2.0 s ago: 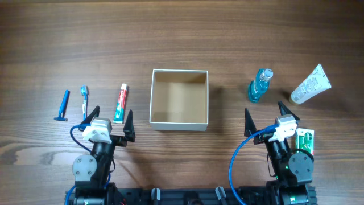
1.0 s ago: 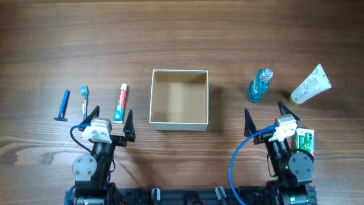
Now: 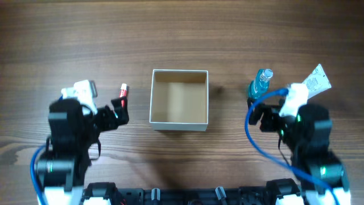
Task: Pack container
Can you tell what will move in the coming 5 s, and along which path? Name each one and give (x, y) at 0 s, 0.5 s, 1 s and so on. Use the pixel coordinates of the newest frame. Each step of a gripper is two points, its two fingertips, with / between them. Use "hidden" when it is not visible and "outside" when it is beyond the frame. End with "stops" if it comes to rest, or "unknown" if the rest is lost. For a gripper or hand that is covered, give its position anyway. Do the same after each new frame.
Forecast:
blue mouthwash bottle: (259, 86) (259, 86) (259, 86) (233, 83) (200, 79) (177, 85) (173, 86) stops
robot's left gripper: (96, 105)/(125, 99) (99, 104)/(128, 97) (99, 104)/(128, 97) (99, 104)/(128, 97) (85, 112)/(116, 103) (73, 116)/(105, 105) stops
robot's right gripper: (250, 99)/(279, 99) (253, 81)/(281, 85) (250, 78)/(270, 79) (256, 79)/(266, 80) (206, 70)/(218, 67) (171, 76)/(182, 75) (164, 77)/(180, 76) (162, 69)/(187, 64) (308, 58)/(344, 72) (312, 72)/(345, 82) (316, 82)/(317, 82)

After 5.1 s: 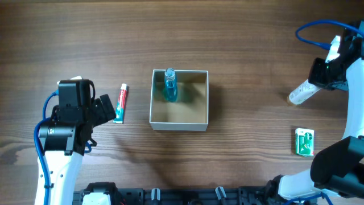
white lotion tube: (308, 88) (283, 76) (209, 69) (198, 73) (197, 77) stops
robot's right gripper: (316, 82)/(317, 82) (287, 72)/(288, 72) (211, 66)/(212, 66) (201, 66)/(202, 66) (195, 64)/(211, 63) (271, 57)/(296, 68) (262, 110)/(288, 128) (298, 121)/(321, 142) (298, 127)/(320, 147) (293, 133)/(314, 153) (292, 133)/(306, 148)

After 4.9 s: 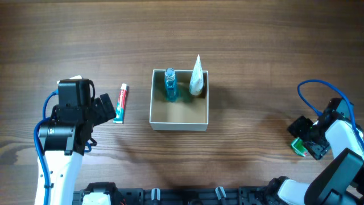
green soap pack: (303, 144) (301, 141) (268, 81) (202, 113) hidden (189, 110) stops
red and teal toothpaste tube: (121, 104) (121, 104) (121, 104) (121, 104) (121, 104) (121, 104) (121, 104) (121, 104) (118, 89) (164, 102) (185, 109)
robot's left gripper: (73, 115)/(105, 104) (73, 115)/(105, 104) (73, 115)/(105, 104) (73, 115)/(105, 104) (73, 115)/(105, 104) (87, 94)/(118, 88) (107, 93)/(133, 94) (118, 100)/(126, 100) (119, 83)/(120, 83) (188, 99)/(189, 100) (156, 77)/(177, 97)
robot's right gripper: (291, 132)/(309, 150) (294, 135)/(304, 145) (254, 78)/(268, 77) (192, 113)/(198, 98) (183, 116)/(193, 94) (256, 78)/(287, 88) (244, 90)/(270, 102) (245, 91)/(270, 103) (260, 85)/(282, 103) (270, 83)/(290, 104) (270, 84)/(290, 105)

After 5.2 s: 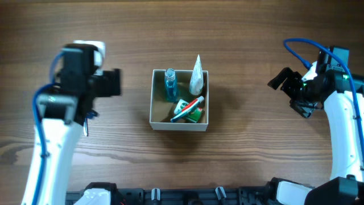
blue and white toothbrush: (85, 110) (86, 110) (89, 107) (121, 90) (190, 99) (181, 101) stops
robot's left gripper: (78, 76)/(113, 77) (76, 116)/(101, 105) (89, 110)/(91, 109) (118, 73)/(118, 73) (186, 105)/(186, 106) (144, 81)/(160, 99) (44, 92)/(72, 84) (58, 107)/(79, 98) (69, 103)/(70, 102) (101, 59)/(101, 59) (187, 103)/(187, 104)

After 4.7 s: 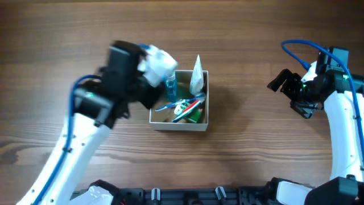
robot's left gripper: (166, 83)/(167, 84) (172, 97)/(178, 105) (100, 61)/(133, 71) (85, 72)/(120, 77) (81, 112)/(119, 118) (81, 113)/(119, 119) (82, 113)/(119, 119) (82, 113)/(119, 119) (82, 113)/(119, 119) (83, 129)/(120, 134) (99, 107)/(130, 112)
robot's right gripper: (270, 86)/(291, 105) (270, 86)/(291, 105) (252, 78)/(280, 85) (256, 73)/(289, 74) (259, 114)/(291, 114) (265, 119)/(299, 116) (259, 103)/(292, 98) (251, 108)/(281, 103) stops

